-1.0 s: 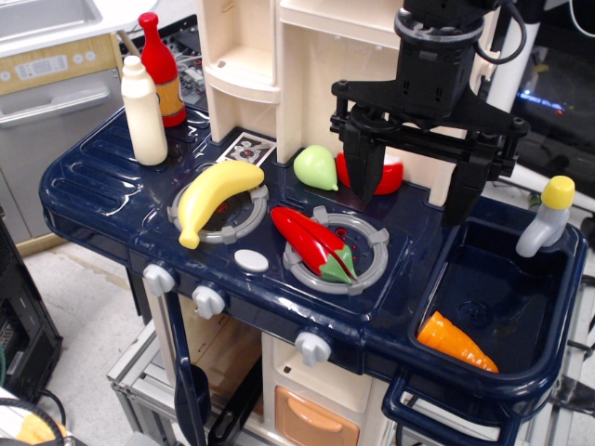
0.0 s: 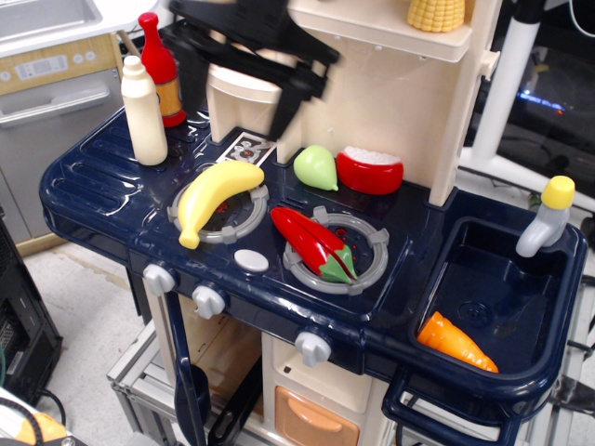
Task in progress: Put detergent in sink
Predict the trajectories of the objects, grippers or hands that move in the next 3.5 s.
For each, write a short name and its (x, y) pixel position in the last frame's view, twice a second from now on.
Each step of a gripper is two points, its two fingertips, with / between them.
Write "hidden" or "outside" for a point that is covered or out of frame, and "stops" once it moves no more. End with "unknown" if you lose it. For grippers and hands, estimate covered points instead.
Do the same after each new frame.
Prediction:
cream detergent bottle: (144, 112) (144, 112) (144, 112) (141, 113) (136, 114) (133, 102) (170, 87) (354, 140)
black robot gripper: (192, 111)/(275, 138) (153, 88)/(227, 104) (123, 110)/(191, 121) (108, 112)/(172, 123) (92, 111)/(152, 120) (104, 96)/(156, 103) (140, 79)/(197, 84) (319, 133)/(379, 125)

